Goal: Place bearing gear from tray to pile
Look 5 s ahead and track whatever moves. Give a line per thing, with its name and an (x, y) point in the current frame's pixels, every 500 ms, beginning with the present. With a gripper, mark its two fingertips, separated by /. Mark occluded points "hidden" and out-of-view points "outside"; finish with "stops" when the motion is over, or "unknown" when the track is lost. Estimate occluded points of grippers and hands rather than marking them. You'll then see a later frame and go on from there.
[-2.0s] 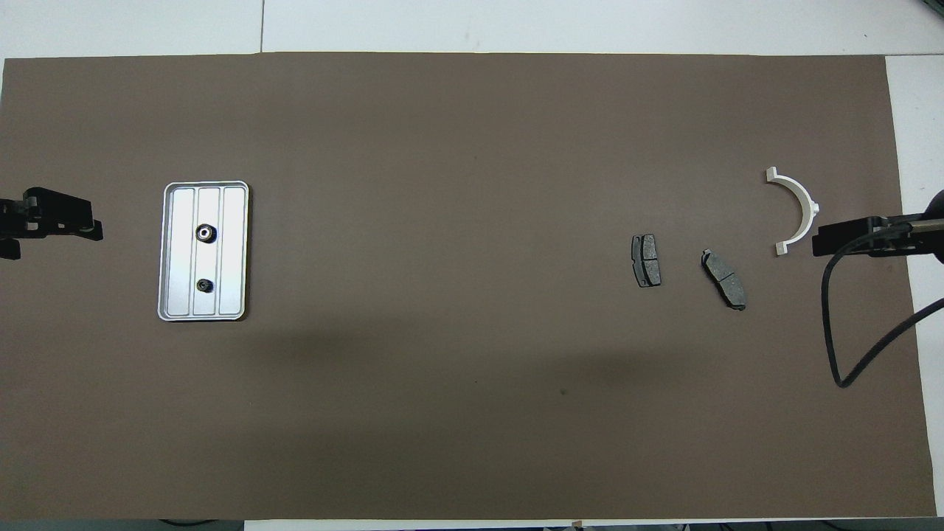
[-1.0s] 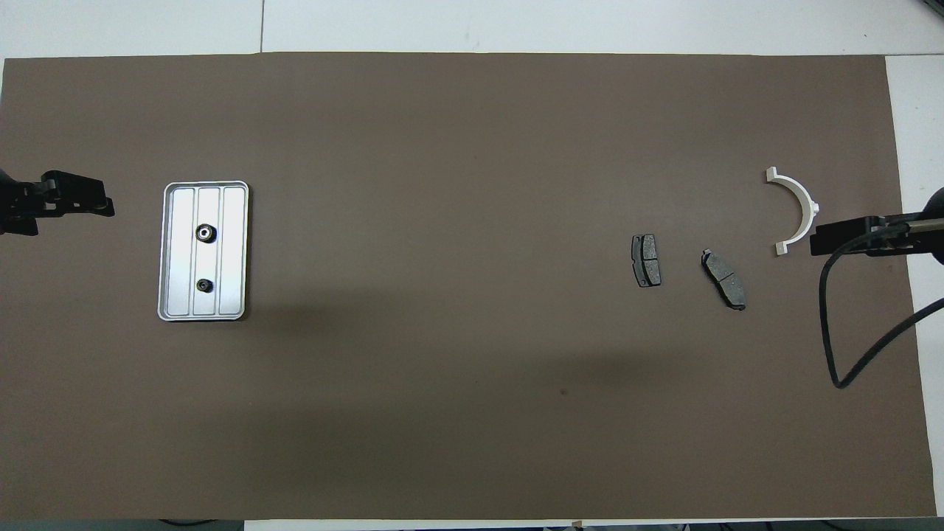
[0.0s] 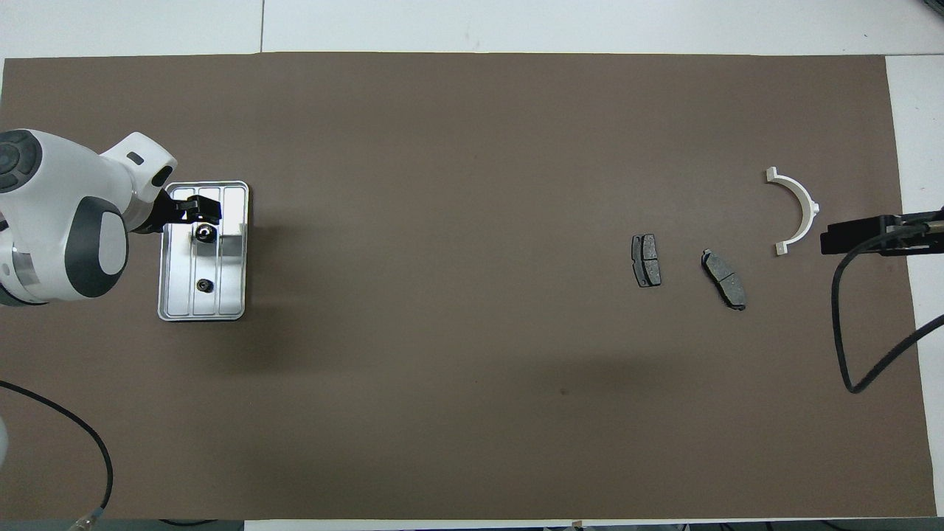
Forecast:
larger black bearing gear: (207, 233) (207, 233) (207, 233) (207, 233) (207, 233) (207, 232) (233, 214) (321, 212) (391, 240) (426, 255) (426, 255)
robot's left gripper: (210, 217)/(159, 225) (210, 219)/(173, 225) (215, 218)/(179, 225) (215, 221)/(184, 227) (216, 222)/(185, 228) (213, 223)/(195, 226) (236, 205)/(219, 212) (354, 205)/(338, 216) (434, 235)/(419, 246) (428, 240)/(408, 254) (355, 219)/(306, 243)
robot's right gripper: (914, 241)/(828, 243) (928, 243)/(840, 244) (925, 243)/(837, 245) (924, 243)/(835, 245) (918, 247)/(830, 250) (918, 251)/(830, 254) (910, 254)/(823, 258) (808, 262)/(730, 262) (755, 259)/(686, 257) (739, 258)/(671, 255) (688, 260)/(622, 249)

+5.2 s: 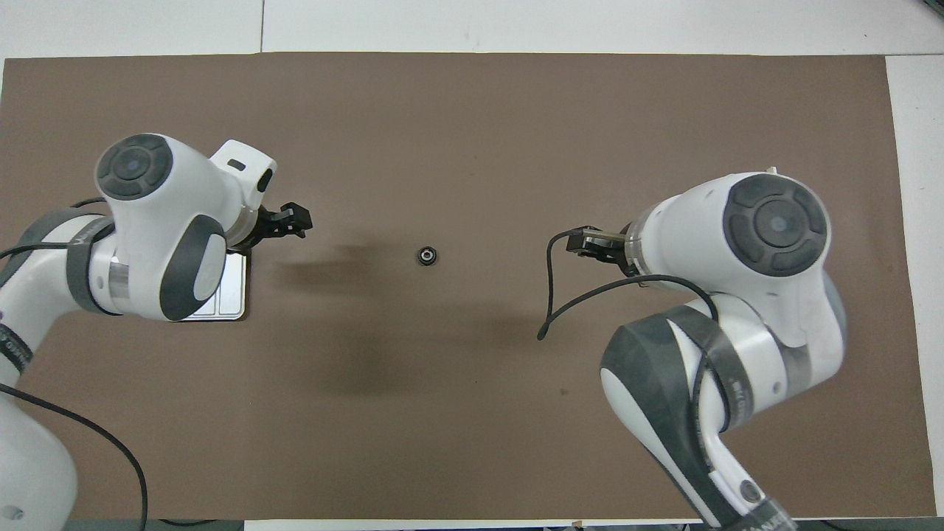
smaller black bearing gear: hidden (205, 285) (205, 285) (205, 285) (205, 285) (205, 285) (204, 283) (205, 269) (215, 245) (224, 245) hidden
robot's left gripper: (295, 230)/(243, 247) (228, 253)/(177, 261) (226, 274)/(180, 281) (218, 279)/(176, 287) (217, 275)/(180, 283) (219, 279)/(183, 286) (210, 279)/(196, 282) (202, 258)/(188, 262) (226, 241)/(213, 246) (257, 239)/(244, 245) (411, 249)/(400, 256)
robot's right gripper: (647, 264)/(586, 249) (545, 279)/(491, 258) (481, 274)/(430, 256) (459, 265)/(411, 250) (453, 264)/(406, 248) (445, 263)/(398, 247) (443, 264)/(405, 250) (434, 259)/(413, 252) (440, 258)/(420, 251) (523, 200)/(502, 197) (637, 155)/(615, 158)

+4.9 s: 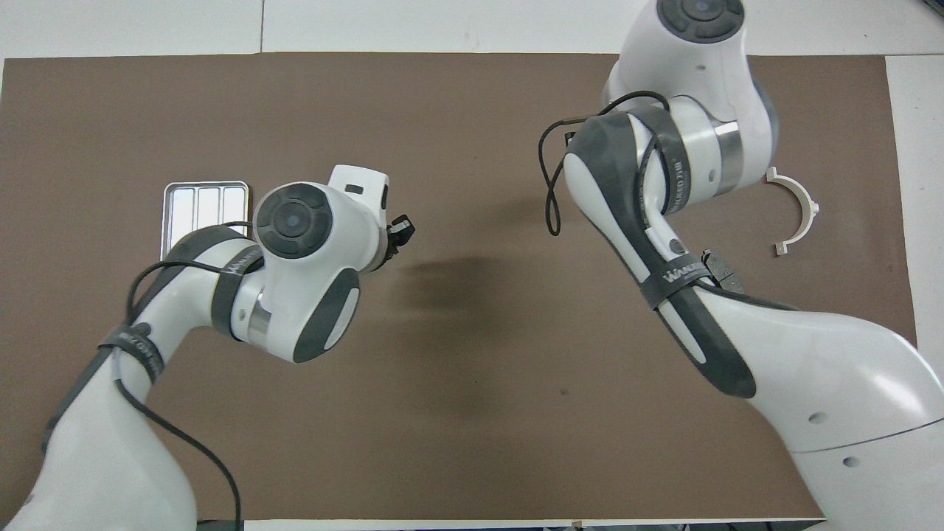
robot's left gripper: (384, 245)/(372, 252) (426, 252)/(415, 260) (415, 229)/(381, 255) (211, 211)/(151, 236) (127, 235)/(58, 257) (138, 238)/(68, 257) (133, 239)/(62, 251) stops
robot's right gripper: (609, 165)/(587, 167) (700, 136)/(680, 142) (702, 150)/(684, 156) (704, 154)/(684, 161) (694, 150)/(645, 164) (553, 214)/(497, 204) (466, 277)/(415, 261) (454, 270)/(405, 254) (457, 272)/(410, 258) (444, 267)/(419, 259) (438, 264)/(426, 260)

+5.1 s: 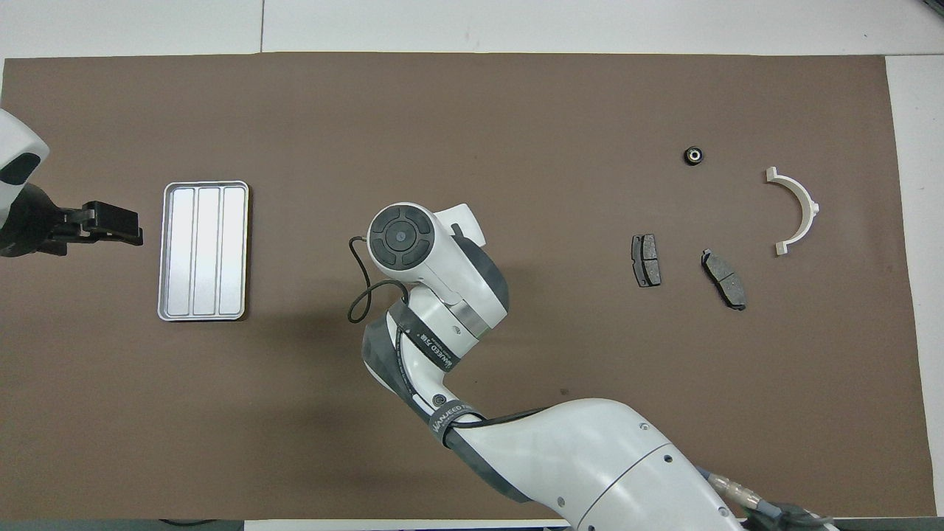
robot's right gripper: (438, 264)/(426, 260) (521, 201)/(507, 200) (633, 160)/(619, 161) (652, 167)/(639, 169) (651, 168)/(636, 171) (670, 156)/(620, 165) (700, 141)/(647, 148) (750, 140)/(691, 146) (860, 201)/(780, 207) (904, 265)/(817, 270) (917, 273)/(831, 275)

